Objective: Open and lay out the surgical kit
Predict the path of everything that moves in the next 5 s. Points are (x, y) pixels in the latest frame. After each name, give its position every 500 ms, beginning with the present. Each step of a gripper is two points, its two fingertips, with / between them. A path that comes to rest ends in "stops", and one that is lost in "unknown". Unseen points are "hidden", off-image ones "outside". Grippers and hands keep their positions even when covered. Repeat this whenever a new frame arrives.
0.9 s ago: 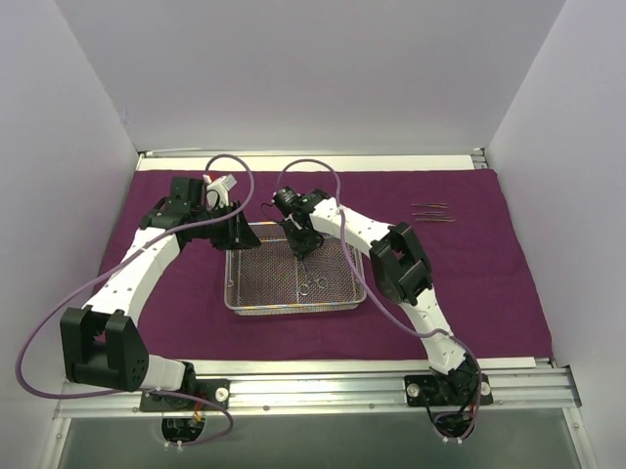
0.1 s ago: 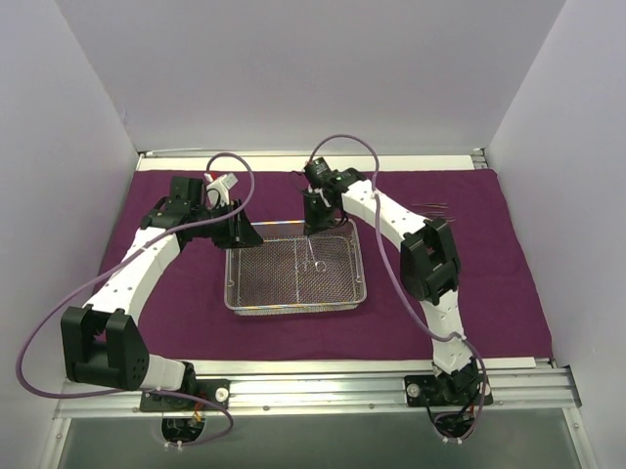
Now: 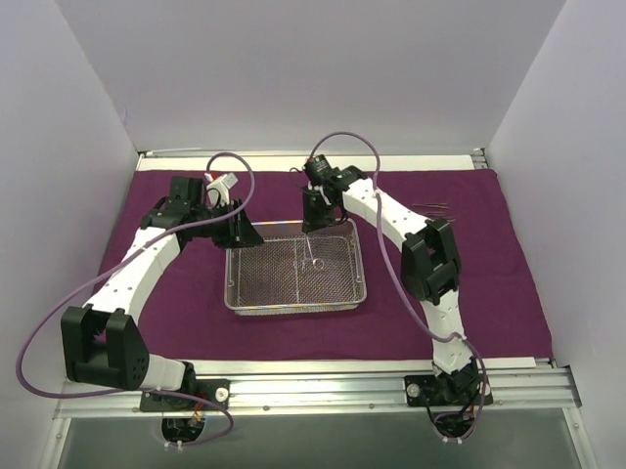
steel ring-handled forceps: (310, 254) (309, 245) (308, 240) (307, 238) (306, 236) (307, 234) (307, 231) (311, 229) (318, 228) (335, 225) (407, 212)
robot's left gripper: (254, 244)/(264, 241) (257, 243)/(266, 240) (267, 245)/(277, 243) (287, 251)/(297, 249) (298, 246)/(299, 245) (299, 244)/(299, 244) (300, 237)/(300, 237) (297, 237)/(302, 235) (286, 232)/(294, 230) (273, 223)/(281, 222) (263, 227)/(273, 227)
robot's right gripper: (305, 230)/(306, 230) (306, 215)/(307, 216) (306, 215)/(307, 215) (305, 210)/(306, 210) (305, 209)/(305, 209) (299, 210)/(308, 212) (299, 214)/(304, 215) (301, 216)/(303, 216) (302, 214)/(304, 215) (334, 208)/(337, 209) (423, 194)/(425, 196)

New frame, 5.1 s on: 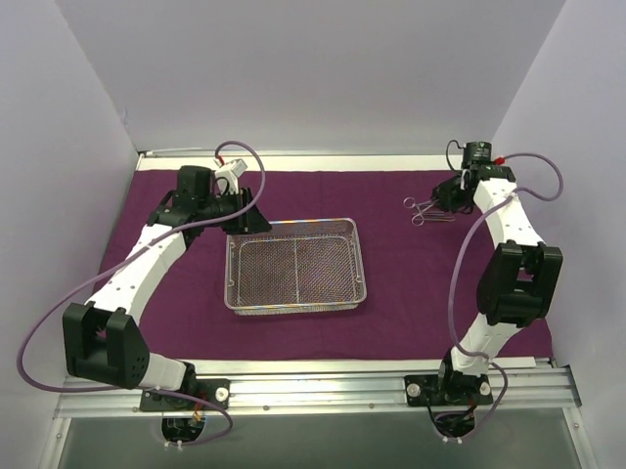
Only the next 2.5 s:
steel ring-handled forceps: (421, 209) (428, 226) (429, 234) stops
robot's right gripper: (432, 200)/(434, 203) (443, 222)/(444, 224) (445, 232)/(446, 235) (442, 234)/(442, 236) (441, 230)/(443, 236) (444, 229)/(448, 237)

